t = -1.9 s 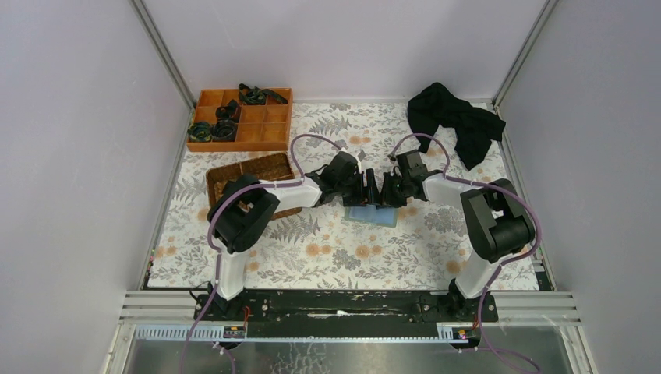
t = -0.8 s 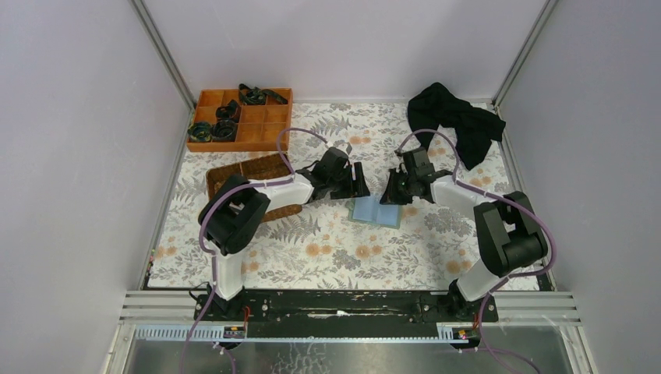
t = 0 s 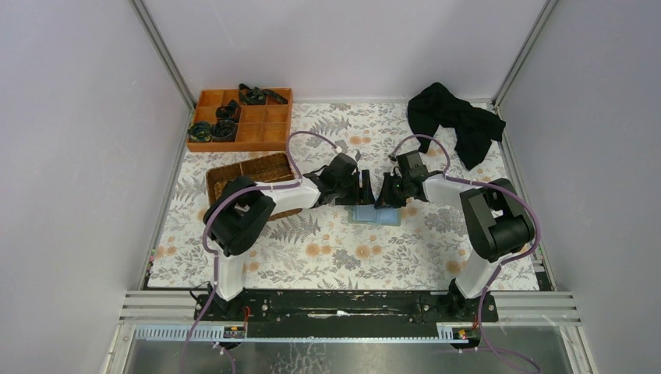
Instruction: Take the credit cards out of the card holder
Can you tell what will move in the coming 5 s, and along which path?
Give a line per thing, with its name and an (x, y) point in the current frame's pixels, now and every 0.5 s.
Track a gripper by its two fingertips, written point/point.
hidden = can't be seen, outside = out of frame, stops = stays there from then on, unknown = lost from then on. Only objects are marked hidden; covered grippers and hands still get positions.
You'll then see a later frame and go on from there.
robot's left gripper: (357, 203)/(376, 202) (366, 203)/(384, 202) (372, 203)/(389, 201) (386, 197)/(402, 195) (359, 204)/(377, 201) (352, 198)/(371, 196) stops
robot's right gripper: (375, 206)/(375, 206) (374, 205)/(374, 205) (380, 203)/(380, 203) (397, 196)/(397, 196) (385, 202)/(385, 202) (371, 204)/(372, 204) (372, 205)/(373, 205) (369, 207)/(371, 207) (363, 204)/(371, 206) (360, 205)/(365, 208) (360, 205)/(363, 207)

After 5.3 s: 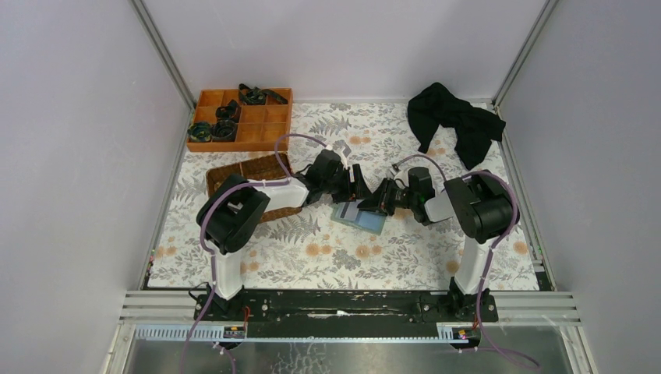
robot's left gripper: (357, 200)/(374, 197) (356, 201)/(372, 198) (344, 196)/(363, 194) (334, 206)/(353, 204) (336, 207)/(355, 206) (337, 210)/(356, 209) stops

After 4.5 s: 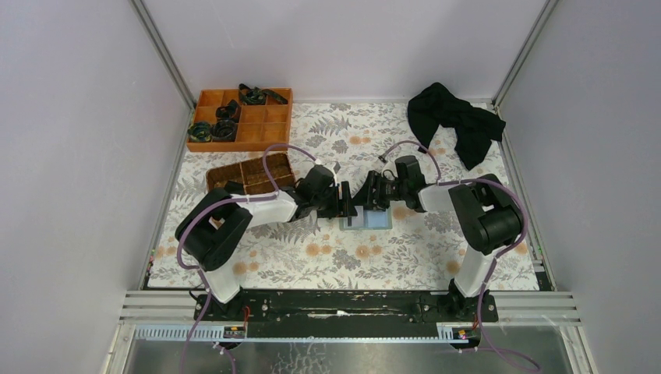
white card with black stripe: (354, 215) (355, 216) (353, 216) (354, 213) (361, 210) (368, 211) (374, 208) (373, 201) (369, 199) (366, 199) (356, 187)
robot's left gripper: (339, 214)/(357, 213) (340, 212)/(357, 210) (340, 206)/(357, 203) (343, 201)/(359, 198) (345, 197)/(360, 193) (346, 195)/(361, 191) (345, 195)/(362, 189) (344, 189)/(358, 186) (365, 191)/(370, 193) (370, 197)/(370, 197) (359, 186)/(359, 186)
robot's right gripper: (349, 204)/(357, 207) (355, 206)/(361, 208) (358, 211)/(360, 212) (361, 212)/(361, 212) (365, 212)/(365, 212) (374, 211)/(374, 211) (382, 207)/(382, 207) (381, 203)/(381, 203) (377, 202)/(377, 202) (376, 203)/(376, 203) (379, 195)/(389, 196)

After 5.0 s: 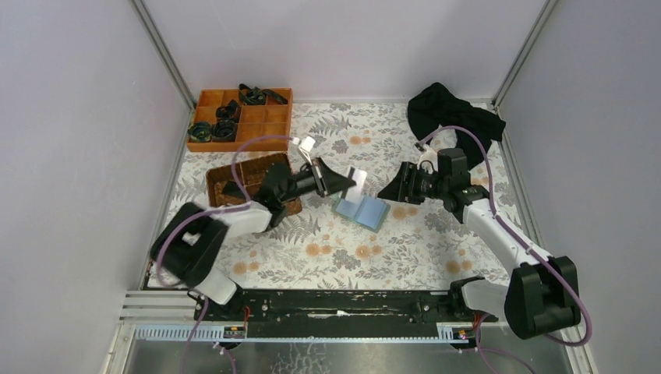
white card with black stripe: (354, 185) hidden (281, 194) (281, 194) (281, 194) (281, 194) (282, 195) (283, 196) (288, 194) stops
robot's left gripper: (357, 181)/(357, 181) (301, 178)/(301, 178) (279, 180)/(279, 180) (282, 180)/(282, 180) (284, 181)/(284, 181) (284, 182)/(284, 182) (284, 186)/(284, 186) (286, 191)/(286, 191) (288, 185)/(291, 184) (280, 181)/(300, 174) (286, 178)/(311, 171)
robot's right gripper: (379, 196)/(389, 196) (372, 203)/(381, 206) (371, 203)/(379, 207) (370, 204)/(379, 208) (370, 204)/(379, 208) (370, 204)/(379, 208) (370, 205)/(379, 209) (370, 205)/(379, 209) (370, 205)/(379, 209) (370, 206)/(379, 209) (366, 211)/(366, 211)

